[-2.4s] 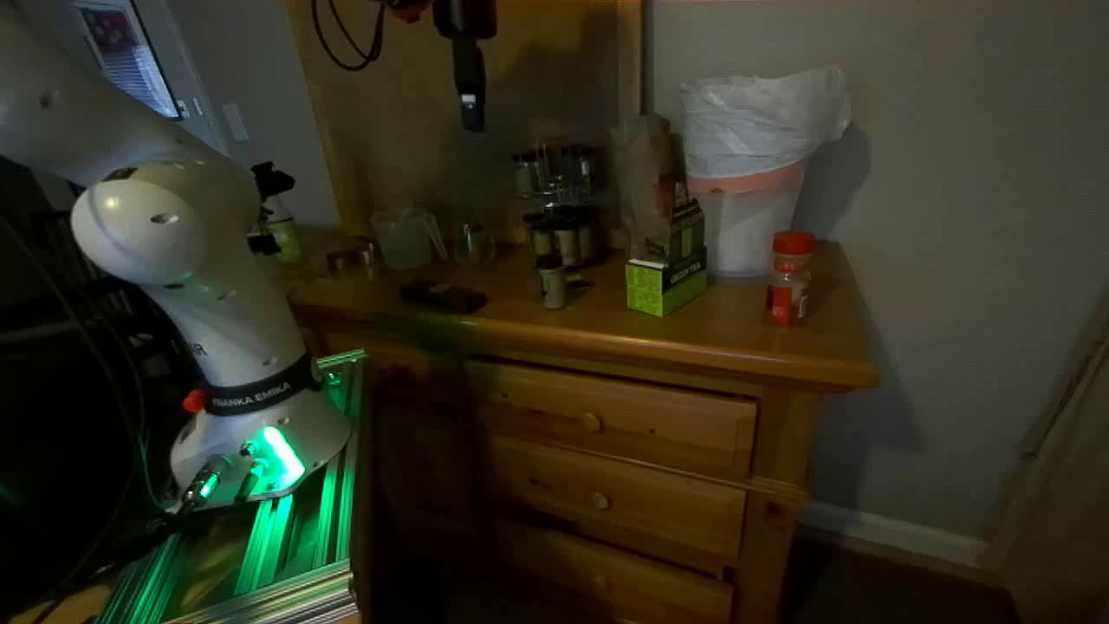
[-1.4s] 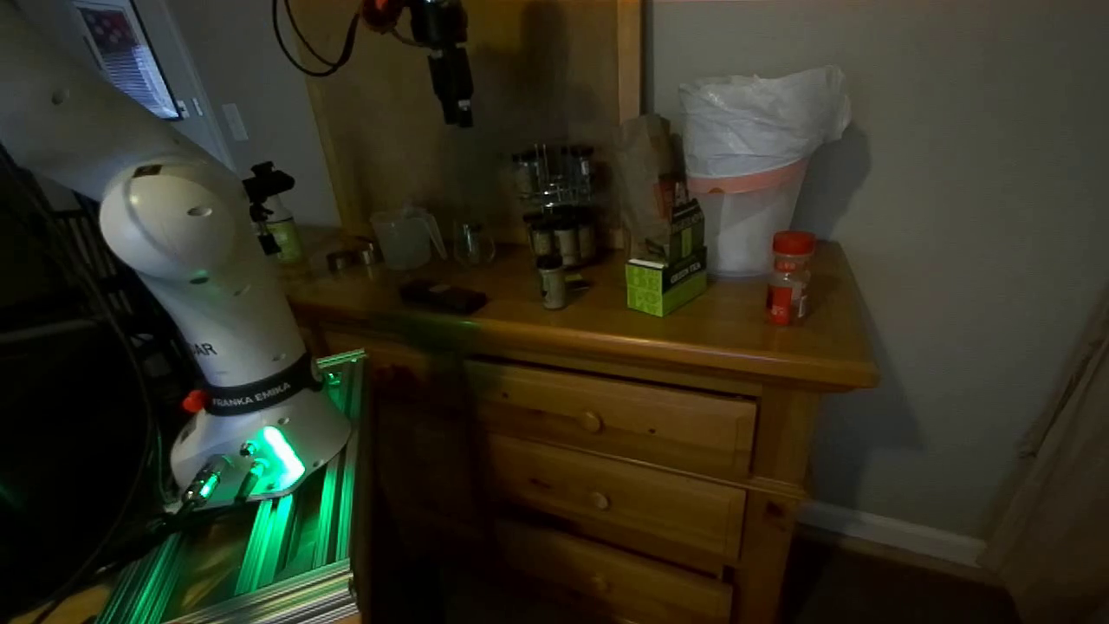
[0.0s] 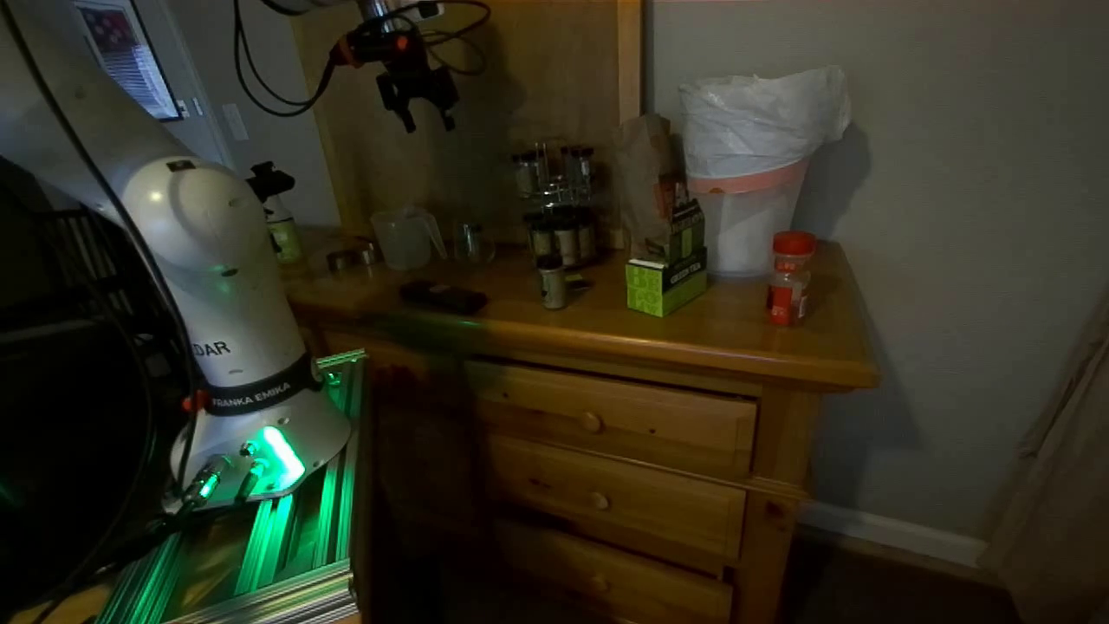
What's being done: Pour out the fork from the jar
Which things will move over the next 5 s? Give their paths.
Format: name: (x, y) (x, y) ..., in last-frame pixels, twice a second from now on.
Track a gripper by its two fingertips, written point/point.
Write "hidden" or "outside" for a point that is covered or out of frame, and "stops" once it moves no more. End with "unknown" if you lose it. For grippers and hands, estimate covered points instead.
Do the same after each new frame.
gripper: (451, 129)/(415, 131) (458, 131)/(418, 138) (423, 152)/(382, 158) (412, 161)/(371, 169) (404, 180)/(368, 191) (409, 193)/(376, 203) (417, 190)/(387, 202) (426, 201)/(400, 213) (432, 210)/(413, 221) (434, 213)/(419, 223) (432, 222)/(424, 227)

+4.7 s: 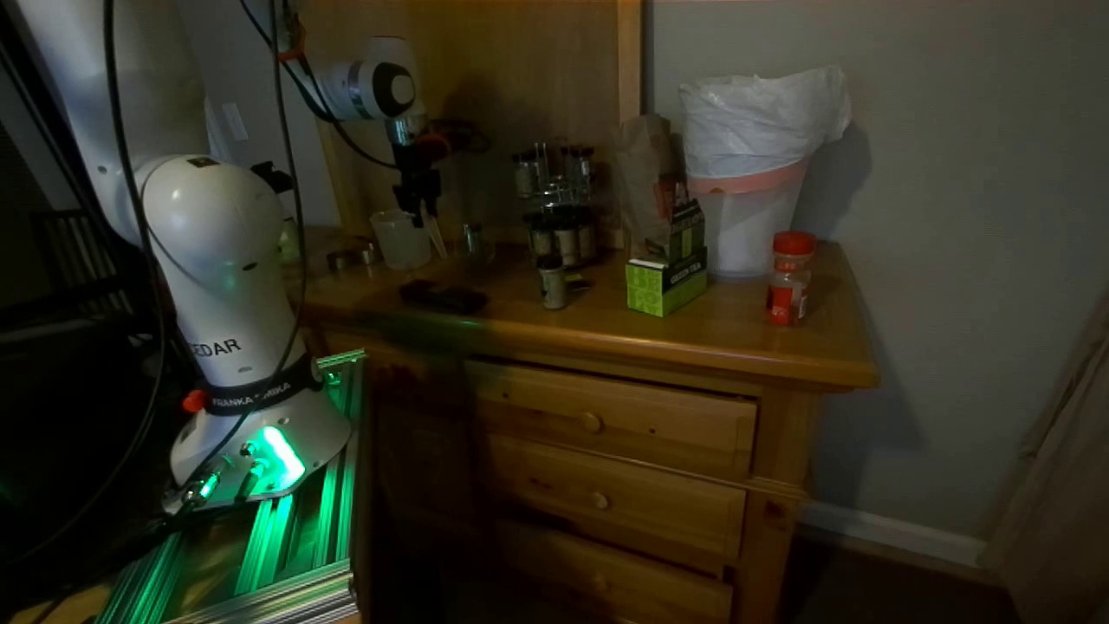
translucent plastic measuring jug: (405, 239) (402, 235) (393, 215) (384, 186) (376, 172) (391, 175) (426, 185) (436, 174) (435, 172) (439, 155) (446, 137)
gripper: (433, 218)/(420, 226) (431, 221)/(423, 225) (416, 201)/(407, 206) (415, 168)/(403, 173) (392, 143)/(376, 148) (395, 143)/(376, 148) (435, 141)/(419, 145) (442, 133)/(427, 135) (442, 132)/(426, 134) (449, 113)/(434, 112) (462, 93)/(448, 88)

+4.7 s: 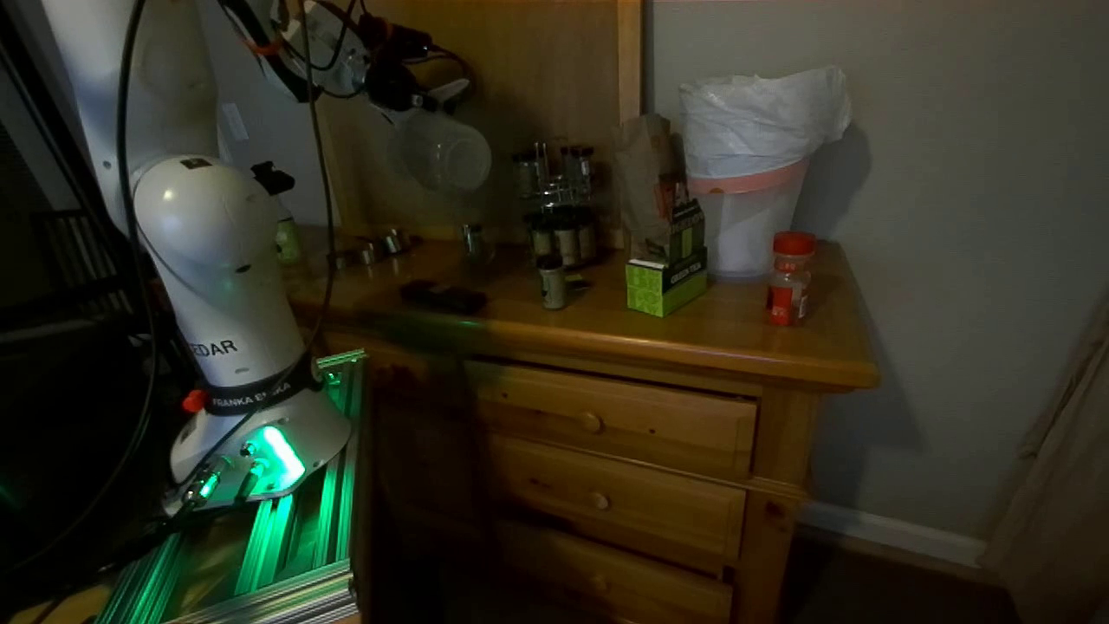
translucent plastic measuring jug: (440, 149) (448, 131) (443, 143) (436, 157) (430, 171) (409, 178) (385, 179) (373, 187) (372, 203) (384, 216) (398, 225)
gripper: (453, 106)/(438, 104) (464, 90)/(450, 83) (463, 96)/(451, 88) (453, 113)/(440, 105) (455, 141)/(445, 138) (430, 144)/(420, 146) (398, 155)/(387, 162) (398, 159)/(389, 168) (394, 187)/(386, 195) (408, 197)/(401, 204) (422, 207)/(415, 214)

